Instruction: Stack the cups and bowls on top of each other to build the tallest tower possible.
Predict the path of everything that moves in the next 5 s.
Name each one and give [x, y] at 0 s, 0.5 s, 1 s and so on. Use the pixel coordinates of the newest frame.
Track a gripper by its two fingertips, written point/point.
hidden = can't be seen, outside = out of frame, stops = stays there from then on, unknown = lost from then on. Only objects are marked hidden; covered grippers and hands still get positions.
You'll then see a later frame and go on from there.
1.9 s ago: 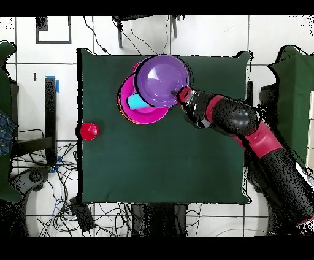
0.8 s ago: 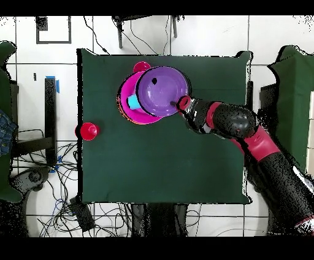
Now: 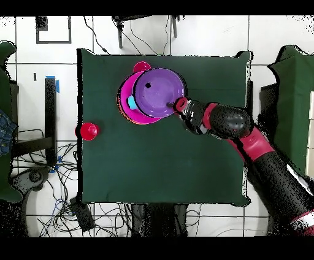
purple bowl: [159, 93] [156, 95] [156, 95] [156, 95] [154, 103] [152, 108] [152, 109] [152, 109] [156, 108] [160, 107] [160, 106]
gripper: [170, 104]/[170, 104] [167, 106]/[167, 106] [166, 106]/[166, 106] [166, 106]/[166, 106] [163, 103]/[169, 108] [163, 103]/[169, 108] [163, 103]/[169, 108] [163, 104]/[169, 108] [166, 100]/[172, 104] [171, 94]/[178, 97] [171, 93]/[178, 97]

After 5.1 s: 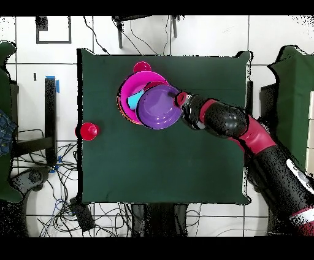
purple bowl: [160, 106] [158, 107] [153, 102] [154, 96] [161, 93] [164, 93] [164, 93] [164, 94] [166, 95] [171, 101] [183, 111]
gripper: [172, 93]/[179, 97] [169, 91]/[177, 94] [159, 85]/[167, 88] [160, 78]/[169, 81] [170, 74]/[179, 77] [173, 73]/[181, 76] [173, 73]/[182, 76] [173, 73]/[182, 76] [175, 72]/[184, 76] stops

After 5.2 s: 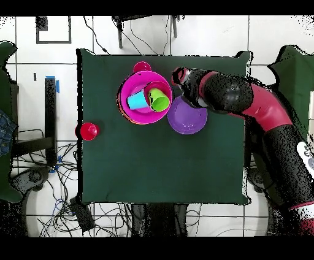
gripper: [176, 71]/[185, 75] [176, 71]/[185, 75] [179, 81]/[188, 84] [184, 97]/[194, 99] [195, 105]/[205, 106] [197, 107]/[207, 108] [200, 106]/[209, 107] [199, 103]/[208, 104] [196, 99]/[205, 100] [196, 105]/[205, 106] [198, 111]/[207, 112]

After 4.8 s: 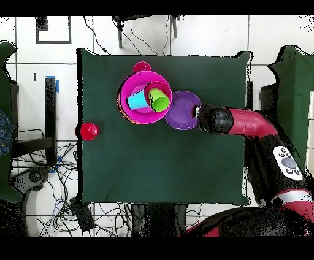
purple bowl: [183, 110] [183, 110] [183, 110] [183, 110] [185, 107] [193, 108] [210, 110] [205, 105] [192, 95] [175, 90] [160, 98]
gripper: [198, 109]/[207, 110] [197, 111]/[205, 112] [193, 110]/[202, 111] [195, 111]/[200, 112] [199, 108]/[201, 108] [209, 108]/[209, 108] [229, 114]/[229, 114] [224, 106]/[224, 106] [212, 91]/[212, 91] [196, 83]/[196, 83] [177, 89]/[177, 89]

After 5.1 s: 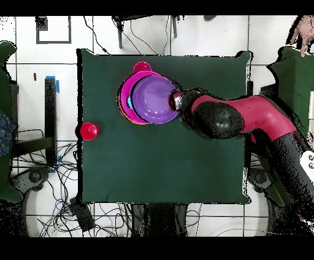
purple bowl: [156, 99] [157, 103] [158, 101] [153, 95] [149, 96] [151, 96] [146, 99] [144, 101] [143, 101] [146, 105] [149, 108]
gripper: [175, 90]/[175, 90] [176, 97]/[176, 97] [177, 96]/[177, 96] [171, 89]/[171, 89] [167, 89]/[167, 89] [170, 91]/[170, 91] [163, 91]/[174, 90] [161, 90]/[172, 89] [161, 87]/[172, 87] [166, 78]/[177, 78] [166, 73]/[178, 73]

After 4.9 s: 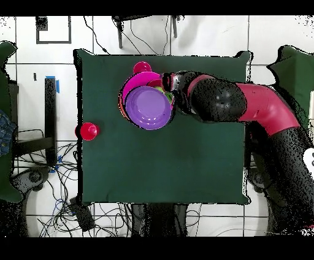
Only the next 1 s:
gripper: [167, 74]/[179, 74] [155, 71]/[168, 70] [125, 74]/[138, 74]

